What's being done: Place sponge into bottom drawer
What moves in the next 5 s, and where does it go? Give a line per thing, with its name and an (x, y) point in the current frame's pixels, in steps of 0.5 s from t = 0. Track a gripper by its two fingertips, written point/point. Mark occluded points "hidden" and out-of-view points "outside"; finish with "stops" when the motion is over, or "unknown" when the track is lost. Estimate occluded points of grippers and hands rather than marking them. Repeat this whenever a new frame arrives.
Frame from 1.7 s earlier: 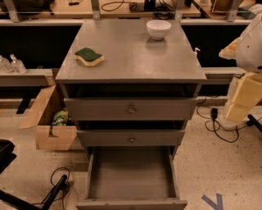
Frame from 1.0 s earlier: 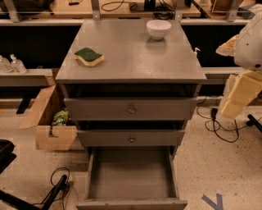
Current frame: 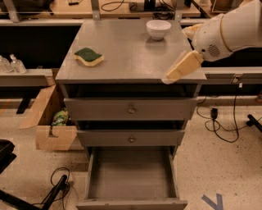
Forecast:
robot gripper: (164, 82)/(183, 31) (155, 71)/(178, 22) (149, 66)/(174, 18) (139, 62)/(165, 18) (121, 52)/(149, 19) (107, 52)/(135, 23) (99, 54)/(126, 28) (93, 57)/(119, 32) (89, 60)/(112, 35) (86, 63)/(106, 39) (82, 67)/(101, 42)

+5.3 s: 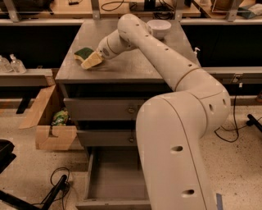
green and yellow sponge: (89, 57) (87, 57) (87, 57) (86, 57) (88, 53) (93, 49) (103, 51) (126, 63) (133, 68) (135, 78) (142, 104)
robot gripper: (82, 67)/(100, 43) (84, 65)/(94, 50) (84, 65)/(92, 52) (83, 64)/(92, 52) (87, 62)/(95, 47) (93, 60)/(101, 42) (104, 64)/(111, 41) (126, 75)/(132, 53) (132, 80)/(139, 58) (134, 90)/(141, 68) (142, 117)/(148, 94)

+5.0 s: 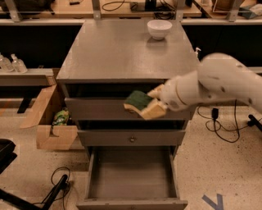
green and yellow sponge: (142, 104) (151, 138) (155, 149) (146, 156) (140, 161) (134, 165) (131, 168) (130, 171) (131, 173) (133, 173) (136, 174)
robot gripper: (142, 117)/(148, 94) (152, 152)/(156, 128) (156, 164)/(159, 140) (147, 169)/(151, 147) (140, 172)/(144, 154) (134, 175)/(139, 160) (131, 178)/(136, 164) (129, 180)/(135, 168) (130, 182)/(136, 169) (133, 183)/(138, 169) (135, 184)/(139, 169)

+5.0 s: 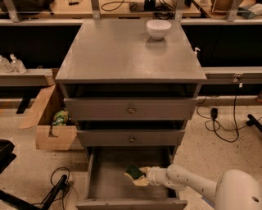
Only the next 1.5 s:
green and yellow sponge: (136, 174) (136, 177) (136, 180) (136, 182)
robot gripper: (135, 184)/(139, 169) (133, 185)/(141, 167) (132, 187)/(143, 164) (131, 188)/(145, 162)

